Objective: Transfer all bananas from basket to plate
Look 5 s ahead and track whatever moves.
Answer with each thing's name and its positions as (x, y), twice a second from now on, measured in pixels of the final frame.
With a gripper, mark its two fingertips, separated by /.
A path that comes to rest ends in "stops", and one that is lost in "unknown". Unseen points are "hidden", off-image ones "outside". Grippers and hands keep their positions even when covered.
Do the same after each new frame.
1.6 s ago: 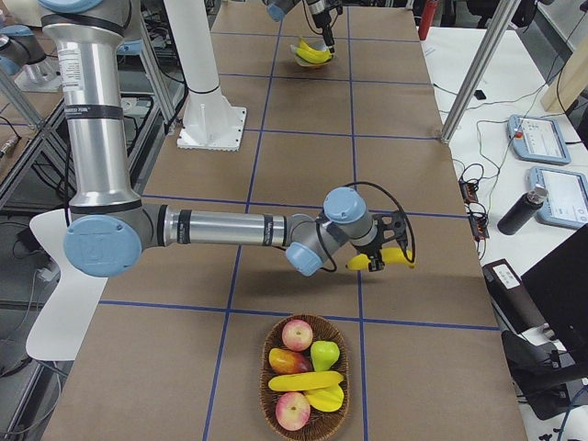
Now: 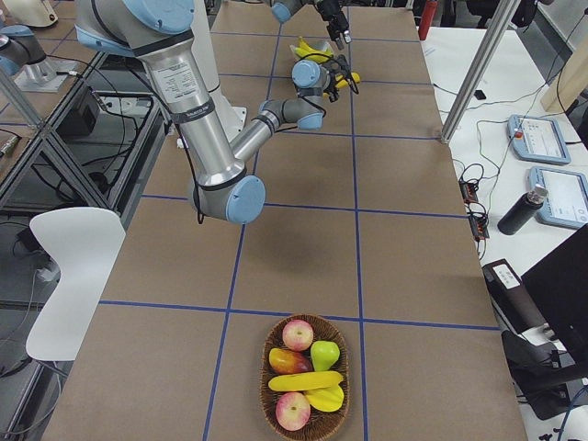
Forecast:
yellow banana: (342, 82) (334, 67) (327, 53) (327, 52) hidden hidden (318, 49) (317, 50) (316, 52) stops
robot's left gripper: (342, 51)/(349, 44) (335, 56)/(342, 49) (330, 58)/(336, 51) (331, 60)/(333, 57) (329, 61)/(331, 58) (326, 60)/(328, 59) (324, 52)/(326, 54) (325, 48)/(325, 53) (323, 52)/(323, 57) stops
robot's right gripper: (333, 80)/(337, 90) (322, 59)/(326, 69) (318, 55)/(322, 65) (317, 54)/(321, 64) (321, 46)/(328, 68) (348, 72)/(353, 95) (362, 113)/(368, 136) (368, 153)/(378, 176) (368, 164)/(378, 187) (369, 166)/(380, 189) (370, 175)/(380, 198)

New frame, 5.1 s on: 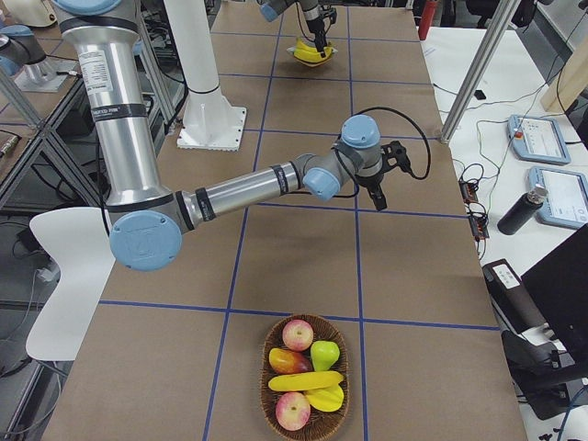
yellow banana: (306, 380) (306, 380) (306, 380) (306, 381) (307, 382) (308, 383) (315, 378) (335, 350) (367, 296) (378, 216) (375, 161)
robot's left gripper: (326, 49)/(324, 59) (327, 49)/(325, 59) (328, 49)/(326, 58) (328, 48)/(326, 58) (328, 48)/(326, 57) (328, 48)/(326, 57) (328, 48)/(326, 57) (328, 48)/(326, 58) (328, 49)/(327, 58) (332, 52)/(333, 58) (336, 53)/(339, 55)
robot's right gripper: (368, 185)/(379, 208) (356, 253)/(372, 281) (334, 321)/(350, 354) (306, 358)/(317, 394) (303, 369)/(310, 400) (307, 376)/(311, 392) (313, 371)/(317, 387) (331, 357)/(336, 373) (369, 300)/(374, 315) (379, 204)/(382, 216) (373, 143)/(375, 154)

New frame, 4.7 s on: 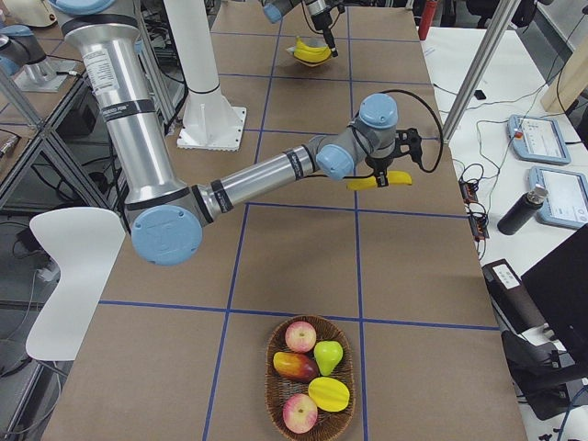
yellow banana: (379, 180) (372, 148) (365, 115) (358, 82) (348, 76) (337, 73) (325, 70) (316, 69) (308, 68) (311, 62) (314, 56)
robot's left gripper: (334, 53)/(336, 58) (337, 52)/(339, 52) (327, 60)/(325, 54) (316, 68)/(311, 61) (315, 69)/(310, 61) (314, 70)/(309, 63) (311, 70)/(309, 66) (308, 72)/(306, 68) (307, 75)/(305, 72) (305, 72)/(304, 72) (306, 60)/(304, 62)
robot's right gripper: (378, 175)/(381, 186) (369, 125)/(370, 136) (360, 92)/(361, 102) (350, 73)/(351, 84) (334, 67)/(335, 78) (326, 61)/(327, 72) (323, 61)/(324, 71) (328, 53)/(329, 71) (346, 61)/(347, 86) (363, 108)/(364, 132) (368, 126)/(370, 149)

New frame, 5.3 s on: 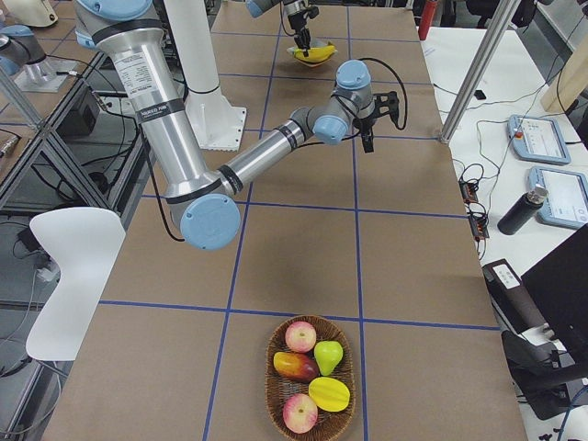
robot's left gripper: (309, 56)/(307, 58) (311, 54)/(307, 58) (311, 52)/(306, 58) (314, 43)/(306, 51) (327, 11)/(321, 20) outside outside outside stops
robot's right gripper: (368, 127)/(371, 150) (368, 128)/(370, 152) (368, 130)/(370, 153) (369, 134)/(371, 157) (368, 167)/(373, 190) (367, 206)/(377, 230) (355, 230)/(365, 257) (334, 251)/(340, 281) (311, 269)/(317, 299) (300, 272)/(303, 303) (298, 274)/(301, 304)

